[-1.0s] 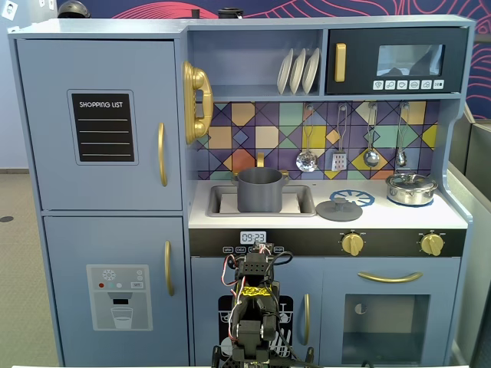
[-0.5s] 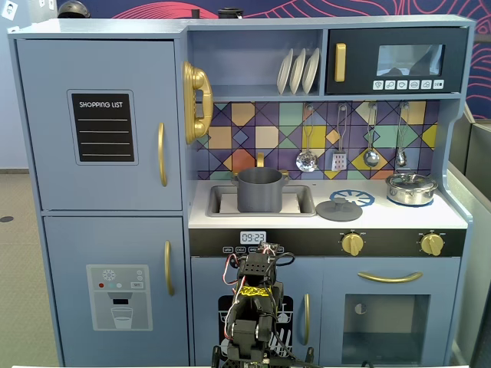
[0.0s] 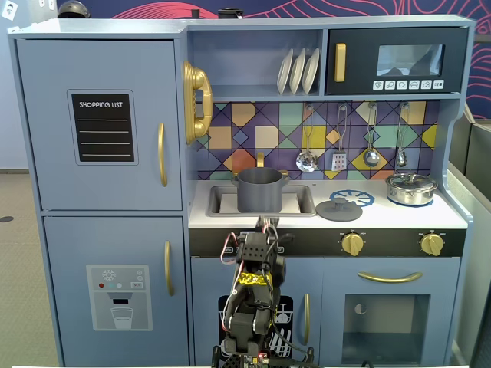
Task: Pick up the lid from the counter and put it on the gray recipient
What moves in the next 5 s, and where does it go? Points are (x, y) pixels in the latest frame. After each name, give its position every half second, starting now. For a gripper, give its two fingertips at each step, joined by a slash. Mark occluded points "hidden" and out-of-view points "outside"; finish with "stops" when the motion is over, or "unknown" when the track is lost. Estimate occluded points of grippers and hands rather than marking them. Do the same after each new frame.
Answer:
gray round lid: (339, 209) (339, 209) (339, 209) (339, 209) (339, 209) (339, 209) (342, 209) (329, 189) (293, 167) (267, 165) (264, 170)
black robot gripper: (268, 259)/(274, 259) (286, 213)/(302, 215) (313, 199)/(335, 198) (325, 202)/(346, 201) (333, 203)/(351, 203) (335, 203)/(351, 203) (338, 202)/(349, 202) (324, 182)/(332, 182) (288, 161)/(296, 161) (263, 158)/(270, 158) (259, 162)/(267, 162)

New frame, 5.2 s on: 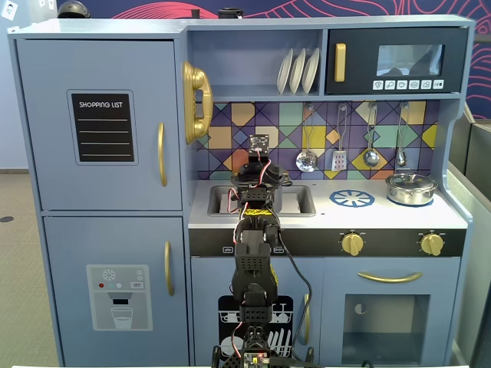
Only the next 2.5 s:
black robot gripper: (258, 164)/(265, 164) (256, 164)/(266, 164) (254, 164)/(267, 164) (254, 188)/(267, 188) (258, 249)/(265, 249) (253, 281)/(259, 281)

